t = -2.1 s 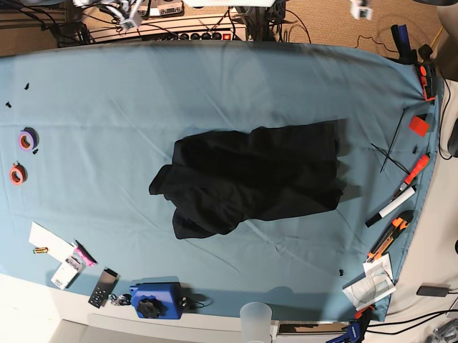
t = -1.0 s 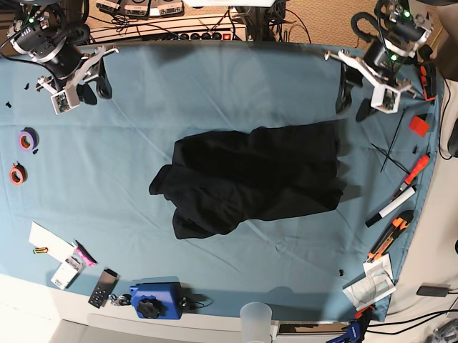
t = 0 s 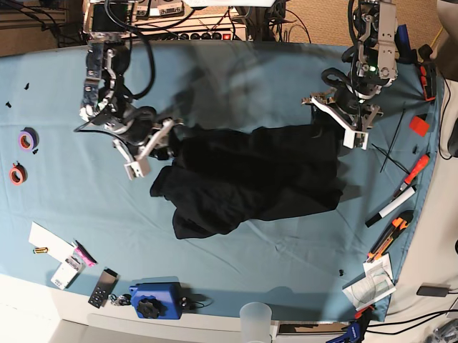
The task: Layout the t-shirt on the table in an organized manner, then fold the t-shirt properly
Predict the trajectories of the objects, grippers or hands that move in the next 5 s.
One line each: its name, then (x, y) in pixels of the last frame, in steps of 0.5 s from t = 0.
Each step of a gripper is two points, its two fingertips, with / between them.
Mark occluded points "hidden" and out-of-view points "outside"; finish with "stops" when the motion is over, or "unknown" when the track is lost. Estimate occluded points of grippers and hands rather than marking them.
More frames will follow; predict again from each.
black t-shirt: (248, 176) (253, 177) (200, 191) (211, 180) (222, 169) (229, 166) (235, 169) (240, 170) (241, 176) (245, 227) (243, 241)
robot's left gripper: (334, 140)/(312, 137) (319, 137)/(318, 137) (342, 152)/(341, 152) (345, 150)/(343, 150) (362, 190)/(361, 189) (388, 239)/(387, 239) (382, 223)/(380, 223) (380, 223)/(379, 223) (380, 223)/(379, 223) (380, 223)/(379, 223) (380, 233)/(378, 233)
robot's right gripper: (183, 147)/(172, 150) (195, 164)/(194, 164) (136, 215)/(134, 215) (110, 186)/(109, 187) (93, 230)/(93, 230) (119, 312)/(119, 312) (156, 243)/(145, 245) (186, 180)/(174, 185) (183, 192)/(181, 193) (156, 318)/(154, 319) (127, 303)/(125, 303)

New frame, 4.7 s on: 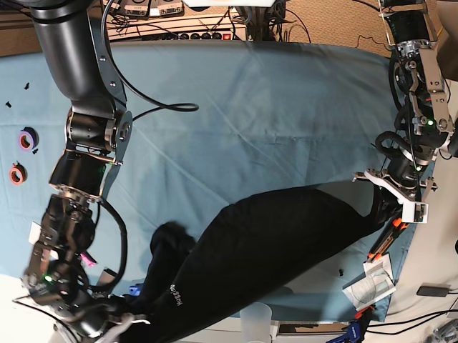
black t-shirt: (247, 259) (240, 229) (228, 210) (218, 194) (218, 194) (218, 194) (218, 194) (220, 195) (227, 197) stops
robot's left gripper: (379, 225)/(377, 225) (365, 215)/(364, 215) (349, 144)/(348, 144) (349, 144)/(347, 143) (349, 146)/(348, 145) stops
robot's right gripper: (128, 341)/(126, 342) (137, 257)/(135, 257) (147, 162)/(145, 163) (133, 179)/(124, 180) (125, 200)/(117, 202) (125, 145)/(117, 147) (127, 145)/(119, 146) (128, 156)/(127, 157) (119, 205)/(118, 205) (130, 205)/(126, 205) (129, 226)/(122, 227)

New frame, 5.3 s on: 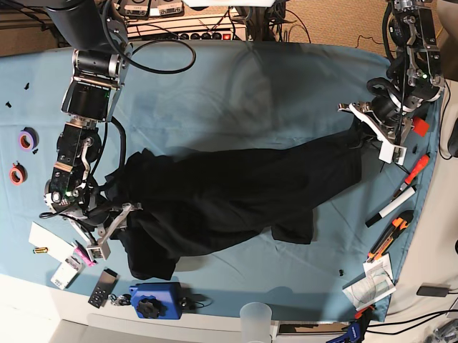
black t-shirt: (229, 197) (229, 197) (229, 197) (229, 197) (229, 197) (230, 198) (230, 199) (221, 185) (216, 175) (212, 167) (208, 159)
robot's left gripper: (350, 149)/(348, 149) (350, 149)/(348, 149) (350, 149)/(348, 149) (350, 149)/(348, 149) (350, 149)/(348, 149) (351, 158)/(349, 158) (351, 158)/(349, 158) (349, 149)/(347, 149) (343, 125)/(342, 125) (341, 110)/(339, 110) (347, 92)/(345, 92)
robot's right gripper: (131, 217)/(116, 219) (134, 224)/(119, 225) (110, 232)/(96, 230) (87, 175)/(76, 174) (118, 172)/(104, 172) (132, 174)/(123, 175) (116, 193)/(115, 193) (82, 153)/(81, 153) (73, 127)/(73, 127) (79, 105)/(78, 105) (85, 69)/(84, 69)

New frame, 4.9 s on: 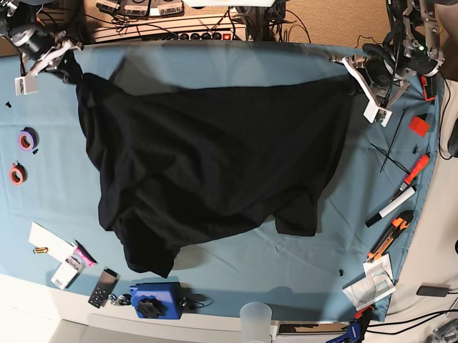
black t-shirt: (208, 160) (208, 152) (210, 144) (210, 144) (210, 144) (210, 144) (210, 144) (212, 145) (222, 150) stops
robot's left gripper: (344, 94)/(342, 94) (359, 94)/(357, 94) (359, 78)/(358, 78) (374, 86)/(354, 78) (374, 127)/(353, 118) (338, 198)/(318, 188) (321, 224)/(304, 217) (300, 216)/(298, 216) (336, 258)/(335, 258) (336, 265)/(323, 264) (313, 263)/(296, 257)
robot's right gripper: (84, 76)/(83, 76) (71, 69)/(70, 69) (78, 49)/(78, 49) (82, 49)/(74, 50) (65, 79)/(57, 80) (97, 108)/(89, 109) (122, 122)/(112, 125) (120, 121)/(111, 124) (120, 122)/(110, 125) (118, 130)/(108, 133) (108, 194)/(98, 195)

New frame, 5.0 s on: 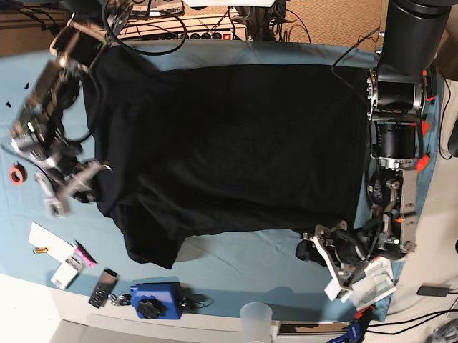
black t-shirt: (223, 150) (223, 150) (221, 152) (213, 162) (208, 166) stops
robot's left gripper: (313, 263)/(296, 257) (352, 231)/(333, 224) (410, 204)/(393, 203) (408, 199)/(391, 197) (404, 201)/(388, 198) (388, 186)/(373, 181) (457, 168)/(442, 163) outside/(444, 156) outside/(444, 156) (449, 155)/(434, 152) (442, 148)/(428, 144)
robot's right gripper: (108, 194)/(98, 195) (135, 247)/(120, 255) (138, 237)/(123, 243) (78, 244)/(77, 244) (69, 232)/(63, 230) (63, 233)/(53, 229) (66, 182)/(55, 181) (129, 111)/(117, 115) (72, 90)/(61, 90) (99, 87)/(91, 86) (106, 76)/(105, 76)

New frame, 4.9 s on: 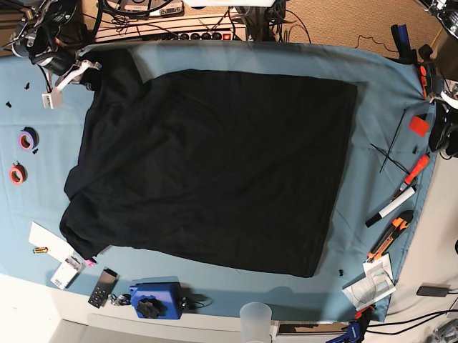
black t-shirt: (208, 166) (204, 164) (204, 164) (203, 161) (203, 159) (207, 141) (209, 136) (208, 156) (208, 167) (207, 169) (205, 171)
robot's left gripper: (448, 155)/(433, 151) (370, 108)/(356, 100) (355, 100)/(335, 92) (344, 96)/(333, 94) (347, 91)/(346, 91) (355, 69)/(355, 69) (364, 70)/(363, 70) (374, 122)/(373, 122) (362, 148)/(361, 147) (348, 159)/(347, 159) (341, 164)/(337, 162)
robot's right gripper: (107, 78)/(106, 78) (80, 81)/(79, 81) (80, 81)/(79, 81) (80, 81)/(79, 81) (62, 78)/(62, 78) (52, 59)/(51, 59) (52, 64)/(52, 64) (65, 89)/(65, 89) (68, 121)/(67, 121) (68, 135)/(67, 134) (65, 133)/(64, 133)

